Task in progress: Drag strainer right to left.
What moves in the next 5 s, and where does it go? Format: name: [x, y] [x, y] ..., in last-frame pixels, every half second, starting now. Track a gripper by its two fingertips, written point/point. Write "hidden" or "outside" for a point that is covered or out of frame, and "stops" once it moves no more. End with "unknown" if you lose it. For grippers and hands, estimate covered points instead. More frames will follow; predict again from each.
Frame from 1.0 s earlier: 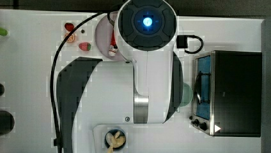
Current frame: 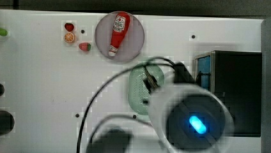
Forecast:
green oval strainer: [147, 89] [147, 89] [147, 89] [144, 90] [141, 89] [131, 88] [115, 88] [100, 89] [86, 88] [72, 88] [55, 88]
robot gripper: [146, 82]/[146, 102] [143, 84]/[142, 100] [139, 85]/[139, 97] [135, 88]/[135, 94] [132, 89]/[132, 93] [121, 88]/[121, 92] [106, 87]/[106, 91] [91, 86]/[91, 90] [77, 85]/[77, 89] [61, 85]/[61, 89] [44, 87]/[44, 91]

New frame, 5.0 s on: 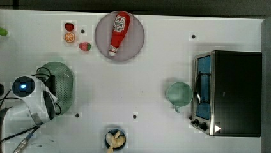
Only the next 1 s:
robot gripper: [44, 87]/[44, 91] [44, 81]/[45, 89] [45, 74]/[47, 88]

